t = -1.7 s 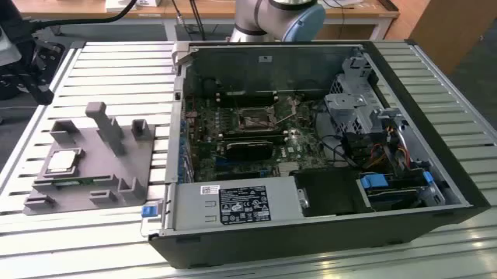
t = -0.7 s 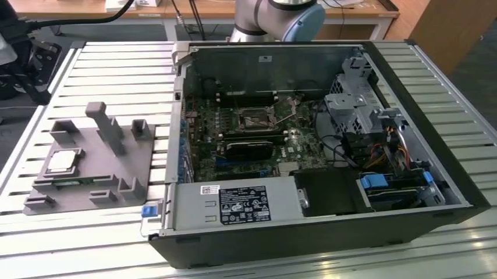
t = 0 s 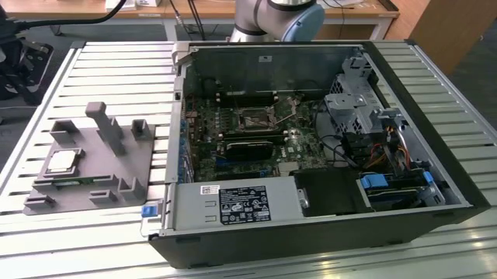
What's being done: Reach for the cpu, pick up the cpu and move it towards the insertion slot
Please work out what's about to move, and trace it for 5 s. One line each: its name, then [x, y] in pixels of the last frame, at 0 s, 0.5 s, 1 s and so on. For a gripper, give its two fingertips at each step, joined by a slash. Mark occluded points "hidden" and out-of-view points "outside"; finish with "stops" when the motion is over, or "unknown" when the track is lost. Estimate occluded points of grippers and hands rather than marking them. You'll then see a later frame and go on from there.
black robot gripper: [33, 105]/[40, 100] [29, 105]/[37, 101] [25, 106]/[37, 103] [23, 108]/[41, 105] [20, 109]/[44, 108] [17, 111]/[45, 110] [14, 113]/[45, 111] [11, 115]/[46, 113] [11, 118]/[48, 116] [13, 121]/[49, 119] [16, 124]/[51, 122]

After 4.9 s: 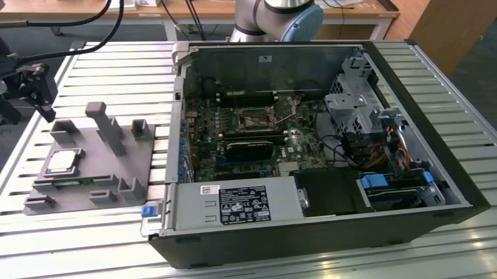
black robot gripper: [16, 123]/[50, 121] [17, 127]/[52, 124] [18, 129]/[53, 127] [19, 131]/[54, 129] [20, 133]/[54, 131] [21, 135]/[55, 133] [23, 137]/[56, 135] [24, 139]/[57, 137] [25, 141]/[58, 138] [26, 143]/[60, 141] [28, 145]/[61, 143]

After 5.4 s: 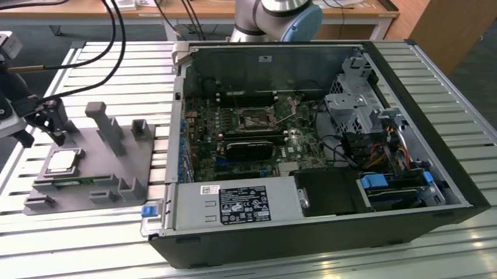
black robot gripper: [29, 146]/[61, 144] [29, 148]/[63, 145] [30, 149]/[64, 147] [30, 150]/[65, 148] [32, 152]/[67, 149] [33, 154]/[68, 151] [35, 155]/[69, 152] [36, 156]/[70, 154] [37, 157]/[71, 155] stops

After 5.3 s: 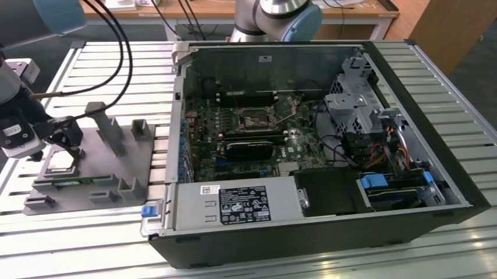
black robot gripper: [38, 160]/[75, 158] [39, 162]/[76, 159] [41, 164]/[77, 161] [43, 165]/[77, 162] [45, 166]/[76, 163] [46, 166]/[76, 164] [47, 166]/[75, 164] [46, 165]/[74, 162] stops

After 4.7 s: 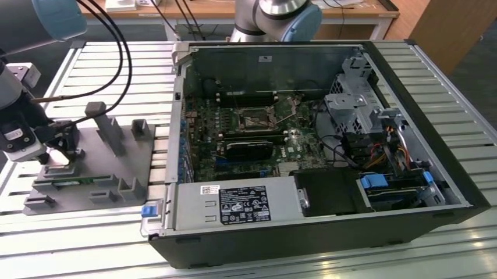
silver square CPU: [59, 158] [58, 156] [57, 155] [55, 153] [54, 152] [52, 151] [52, 151] [51, 150] stops
black robot gripper: [44, 163]/[72, 160] [43, 161]/[71, 159] [42, 160]/[70, 158] [40, 159]/[68, 157] [39, 157]/[67, 154] [38, 156]/[66, 154] [37, 155]/[65, 153] [36, 155]/[64, 152] stops

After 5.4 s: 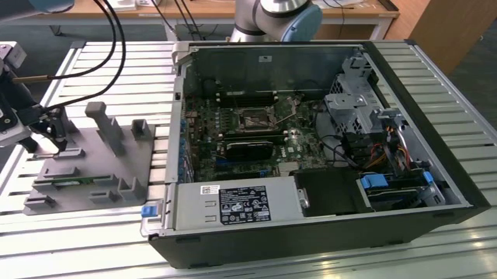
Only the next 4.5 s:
silver square CPU: [48, 146] [48, 146] [47, 145] [47, 144] [46, 144] [45, 143] [44, 141] [43, 140] stops
black robot gripper: [33, 152]/[62, 150] [32, 151]/[62, 148] [31, 150]/[61, 148] [30, 149]/[60, 147] [30, 149]/[60, 146] [29, 148]/[59, 145] [28, 147]/[58, 144] [27, 146]/[57, 143] [26, 144]/[56, 142] [24, 143]/[55, 141]

